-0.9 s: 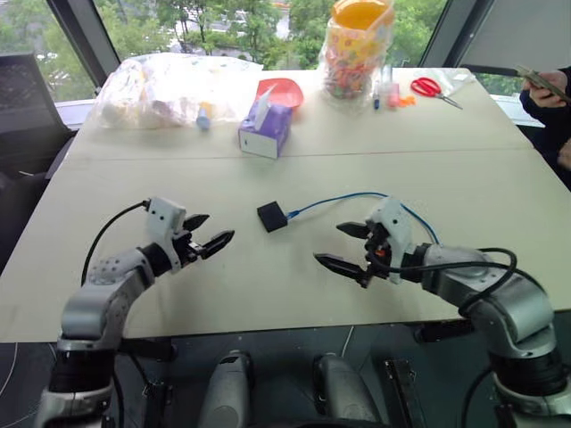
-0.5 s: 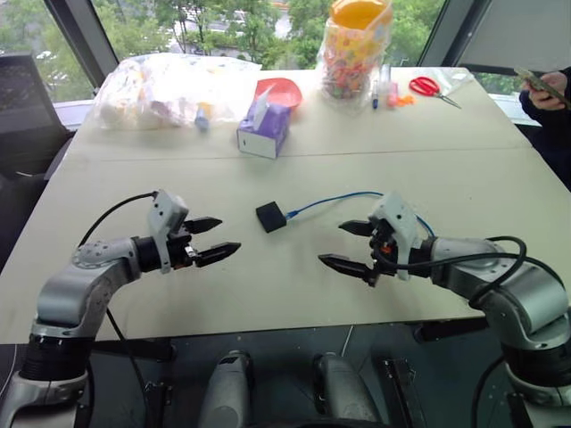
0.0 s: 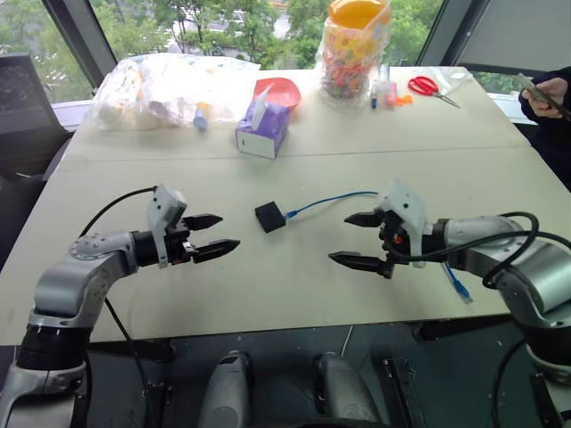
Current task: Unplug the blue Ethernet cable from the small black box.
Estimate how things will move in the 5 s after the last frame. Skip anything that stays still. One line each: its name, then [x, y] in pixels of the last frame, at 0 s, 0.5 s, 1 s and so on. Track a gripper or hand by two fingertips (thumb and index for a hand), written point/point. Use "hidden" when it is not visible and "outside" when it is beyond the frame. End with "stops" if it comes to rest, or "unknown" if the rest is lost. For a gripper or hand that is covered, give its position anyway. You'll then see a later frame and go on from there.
small black box: [271, 217] [271, 217] [269, 214] [267, 211] [261, 204] [249, 197] [244, 200] [243, 204] [238, 209] [241, 211] [246, 214]
blue Ethernet cable: [399, 205] [399, 205] [398, 210] [397, 215] [394, 222] [387, 226] [383, 228] [380, 228] stops
left gripper: [223, 218]/[241, 242] [225, 216]/[243, 240] [220, 212]/[240, 234] [215, 208]/[237, 228] [217, 204]/[238, 221] [229, 199]/[245, 212] [241, 197]/[250, 208] [244, 200]/[249, 210] [239, 204]/[244, 215] [242, 207]/[247, 218] [247, 209]/[252, 220]
right gripper: [344, 219]/[327, 255] [321, 193]/[314, 226] [307, 200]/[302, 222] [292, 207]/[290, 219] [281, 207]/[280, 212] [272, 199]/[272, 205] [268, 199]/[268, 205] [272, 202]/[272, 213] [282, 205]/[280, 229] [278, 209]/[276, 231] [271, 215]/[268, 230]
human hand: [536, 86]/[523, 93] [538, 88]/[525, 95] [534, 89]/[522, 96] [530, 90]/[518, 97] stops

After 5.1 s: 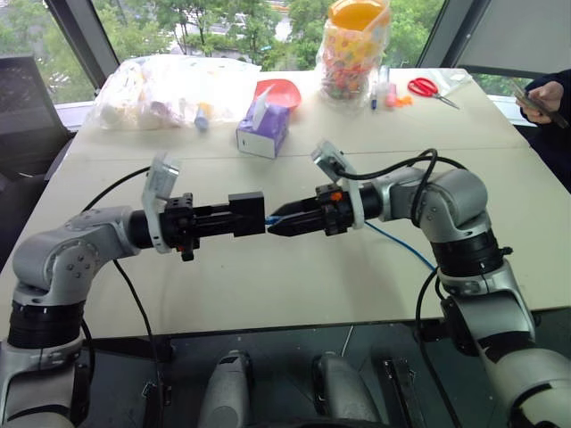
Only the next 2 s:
small black box: [247, 214] [247, 215] [227, 220] [249, 201] [277, 191]
blue Ethernet cable: [377, 229] [377, 233] [391, 223] [426, 205] [424, 210]
left gripper: [248, 210]/[252, 220] [248, 210]/[252, 221] [227, 215]/[232, 226] [249, 196]/[255, 204] [277, 187]/[284, 195]
right gripper: [269, 216]/[267, 230] [273, 220]/[270, 226] [294, 202]/[293, 207] [338, 167]/[335, 170] [363, 161]/[334, 172]

